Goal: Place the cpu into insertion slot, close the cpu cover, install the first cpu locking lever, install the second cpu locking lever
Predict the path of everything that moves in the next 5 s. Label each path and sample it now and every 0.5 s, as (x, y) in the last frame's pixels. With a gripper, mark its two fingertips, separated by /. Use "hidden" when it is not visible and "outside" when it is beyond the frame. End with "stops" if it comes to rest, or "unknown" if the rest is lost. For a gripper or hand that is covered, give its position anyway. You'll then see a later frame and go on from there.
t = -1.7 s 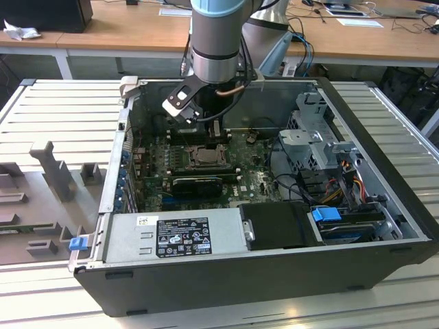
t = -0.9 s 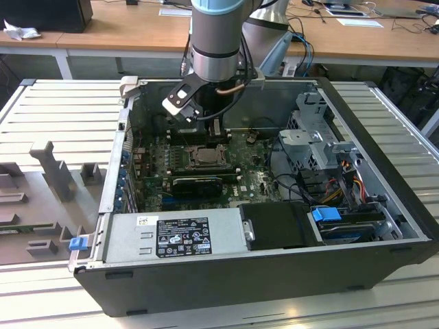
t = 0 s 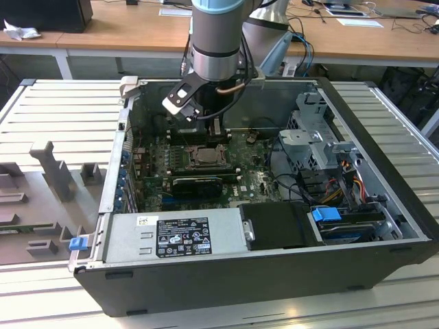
gripper: (211, 147)/(211, 147) (211, 146)/(211, 146) (211, 146)/(211, 146) (211, 145)/(211, 145) (211, 143)/(211, 143) (212, 141)/(212, 140) (212, 139)/(212, 139) (212, 138)/(212, 138) (212, 137)/(212, 137) (212, 135)/(212, 135) (212, 132)/(212, 132)

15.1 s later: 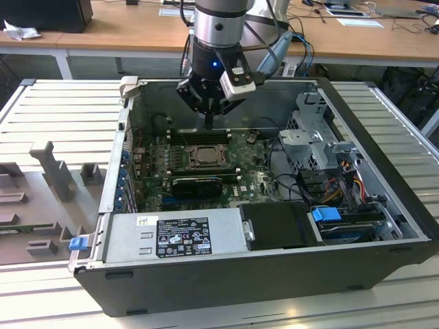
metal cpu locking lever: (184, 139) (184, 139) (184, 139) (184, 139) (184, 139) (184, 139) (184, 139) (184, 139) (184, 139) (191, 138) (202, 140)
gripper: (208, 128)/(208, 128) (206, 129)/(206, 129) (204, 129)/(204, 129) (204, 127)/(204, 127) (192, 131)/(192, 131) (186, 133)/(186, 133) (173, 135)/(172, 135) (172, 133)/(171, 133) (174, 130)/(174, 130) (186, 130)/(185, 130) (201, 131)/(201, 131)

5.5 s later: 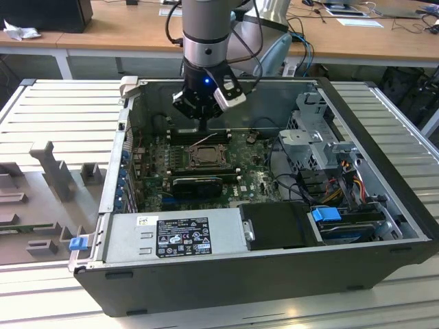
gripper: (203, 130)/(203, 130) (206, 133)/(206, 133) (208, 136)/(208, 136) (209, 137)/(209, 137) (211, 138)/(211, 138) (212, 139)/(212, 139) (212, 140)/(212, 140) stops

